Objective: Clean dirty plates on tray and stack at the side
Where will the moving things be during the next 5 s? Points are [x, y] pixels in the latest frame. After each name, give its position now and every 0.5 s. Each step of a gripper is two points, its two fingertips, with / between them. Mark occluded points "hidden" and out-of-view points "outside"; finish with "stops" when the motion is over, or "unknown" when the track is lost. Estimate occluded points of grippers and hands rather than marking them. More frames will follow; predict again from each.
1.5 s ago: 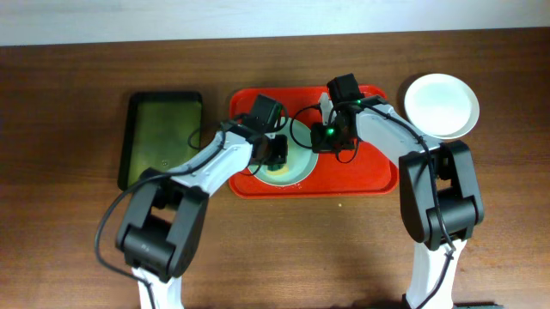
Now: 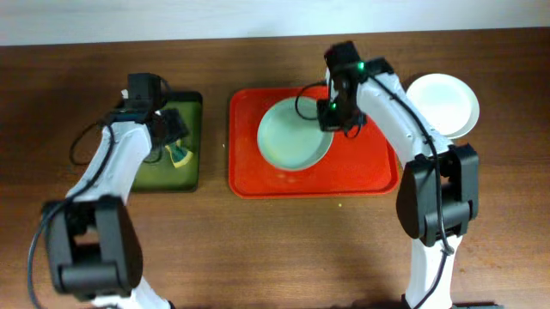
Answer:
pale green plate: [295, 134] [309, 99] [338, 86] [410, 91] [443, 102] stops
robot's left gripper: [149, 143]/[177, 129] [135, 132]/[173, 113] stops
robot's right gripper: [333, 131]/[333, 131] [320, 77]/[320, 77] [334, 85]/[334, 85] [471, 95]/[471, 95] [463, 104]/[500, 120] [422, 114]/[455, 116] [406, 197]/[446, 183] [377, 169]/[413, 163] [383, 193]/[421, 194] [395, 181]/[434, 188] [390, 185]/[435, 185]

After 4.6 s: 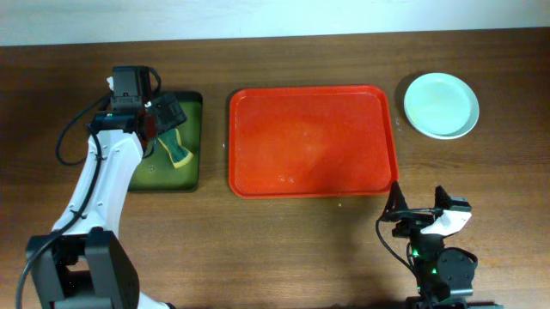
robot's left gripper: [135, 129]/[173, 110] [135, 129]/[173, 110] [135, 129]/[173, 110] [139, 150]/[180, 136] [151, 194]/[195, 185] [142, 190]/[191, 192] [130, 197]/[179, 195] stops

